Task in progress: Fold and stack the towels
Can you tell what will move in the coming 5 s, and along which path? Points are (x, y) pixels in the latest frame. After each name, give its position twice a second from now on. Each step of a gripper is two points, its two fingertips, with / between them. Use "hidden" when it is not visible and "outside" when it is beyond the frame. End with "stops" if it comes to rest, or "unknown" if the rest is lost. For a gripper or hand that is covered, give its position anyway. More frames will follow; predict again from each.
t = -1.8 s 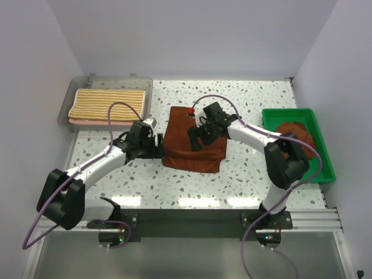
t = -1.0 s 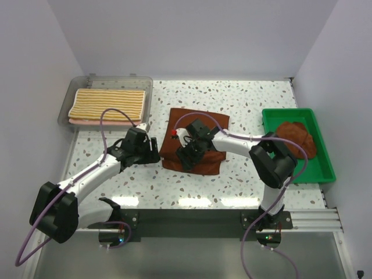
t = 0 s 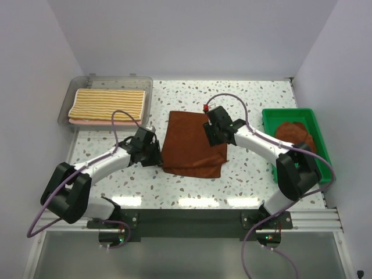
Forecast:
robot's right gripper: (211, 142)/(219, 139) (213, 145)/(220, 143) (219, 153)/(220, 153) (224, 164)/(224, 164) (222, 173)/(228, 172) (218, 176)/(222, 176) (216, 175)/(220, 175) (219, 176)/(219, 176) (219, 176)/(219, 176) (220, 177)/(220, 177) (225, 181)/(225, 181)

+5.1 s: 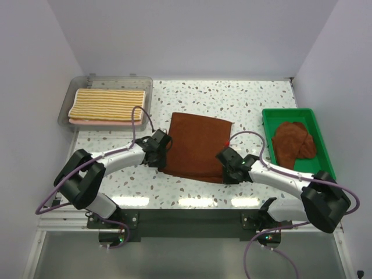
brown towel: (196, 148) (196, 148) (196, 148) (196, 148) (196, 149) (196, 149) (196, 149) (196, 149) (196, 152) (197, 157) (200, 159)
robot's left gripper: (159, 166)/(164, 166) (157, 167)/(164, 168) (156, 168)/(163, 168) (156, 168)/(163, 168) (154, 167)/(164, 168) (156, 168)/(163, 169) (156, 174)/(160, 174) (156, 168)/(164, 168) (156, 172)/(160, 172) (148, 178)/(161, 179) (168, 138)/(176, 139)
robot's right gripper: (225, 182)/(227, 182) (213, 160)/(219, 159) (212, 170)/(216, 169) (216, 179)/(218, 178) (216, 181)/(218, 181) (215, 181)/(218, 181) (216, 181)/(218, 181) (216, 181)/(218, 181) (217, 182)/(219, 182) (226, 191)/(232, 191) (227, 143)/(231, 143)

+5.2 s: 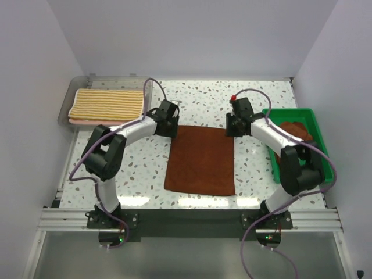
brown towel: (201, 160) (201, 160) (201, 160) (201, 160) (201, 160) (201, 160) (201, 160) (201, 154) (204, 131) (205, 116) (202, 132)
robot's left gripper: (169, 135)/(175, 136) (163, 132)/(174, 134) (173, 110)/(185, 120) (175, 115)/(183, 125) (175, 118)/(183, 128) (178, 124)/(182, 130) (178, 126)/(180, 129) (175, 127)/(175, 127) (170, 101)/(170, 101) (165, 97)/(165, 97) (168, 99)/(168, 99)
robot's right gripper: (226, 135)/(230, 135) (229, 133)/(234, 133) (225, 125)/(232, 121) (225, 133)/(230, 129) (226, 133)/(229, 130) (227, 133)/(227, 133) (227, 133)/(227, 133) (229, 130)/(229, 130) (235, 104)/(235, 104) (246, 100)/(246, 100) (244, 103)/(244, 103)

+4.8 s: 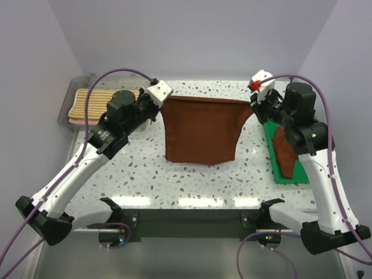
brown towel: (203, 129) (201, 137) (200, 137) (200, 145) (199, 147) (199, 146) (198, 139) (198, 134) (198, 135) (198, 141) (198, 147)
robot's left gripper: (164, 97)/(164, 97) (169, 103)/(169, 103) (169, 114)/(169, 114) (165, 139)/(165, 139) (165, 148)/(165, 148) (165, 147)/(165, 147) (167, 127)/(167, 127) (165, 106)/(165, 106) (163, 111)/(163, 111) (164, 128)/(164, 128) (164, 147)/(164, 148)
robot's right gripper: (249, 103)/(249, 103) (233, 110)/(233, 110) (233, 118)/(233, 118) (231, 143)/(231, 143) (232, 146)/(232, 146) (231, 143)/(231, 143) (233, 127)/(233, 127) (230, 108)/(230, 108) (229, 104)/(229, 104) (233, 121)/(233, 121) (231, 143)/(231, 143)

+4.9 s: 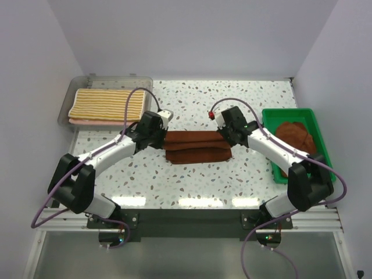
robot's left gripper: (163, 143)/(163, 143) (158, 153)/(170, 158) (161, 148)/(172, 151) (156, 153)/(173, 151) (157, 158)/(173, 153) (158, 161)/(172, 156) (161, 162)/(173, 157) (163, 164)/(173, 160) (166, 164)/(170, 161) (166, 164)/(166, 164) (166, 137)/(166, 137)
robot's right gripper: (231, 139)/(231, 139) (228, 153)/(234, 149) (221, 152)/(230, 149) (224, 145)/(240, 149) (224, 151)/(237, 158) (227, 164)/(237, 170) (227, 162)/(232, 167) (230, 165)/(230, 165) (229, 165)/(229, 165) (230, 164)/(230, 164) (232, 138)/(232, 138)

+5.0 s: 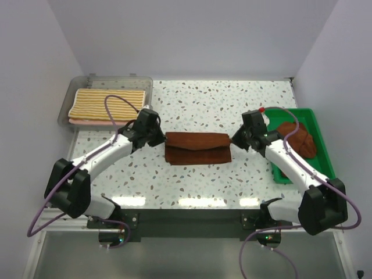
brown towel: (198, 148) (198, 138) (197, 137) (197, 140) (197, 145) (197, 146) (197, 149) (196, 151) stops
robot's left gripper: (166, 140)/(166, 140) (168, 118)/(168, 117) (166, 111)/(166, 111) (166, 118)/(166, 118) (167, 145)/(167, 145) (166, 147)/(167, 147) (166, 162)/(167, 162) (161, 166)/(170, 163) (160, 152)/(168, 150) (170, 163)/(172, 163) (164, 165)/(170, 164)
robot's right gripper: (231, 140)/(231, 140) (234, 118)/(235, 118) (229, 106)/(229, 106) (230, 113)/(230, 113) (232, 137)/(232, 137) (233, 141)/(233, 141) (234, 155)/(234, 155) (231, 157)/(236, 159) (226, 146)/(231, 148) (221, 158)/(225, 159) (223, 161)/(228, 162)

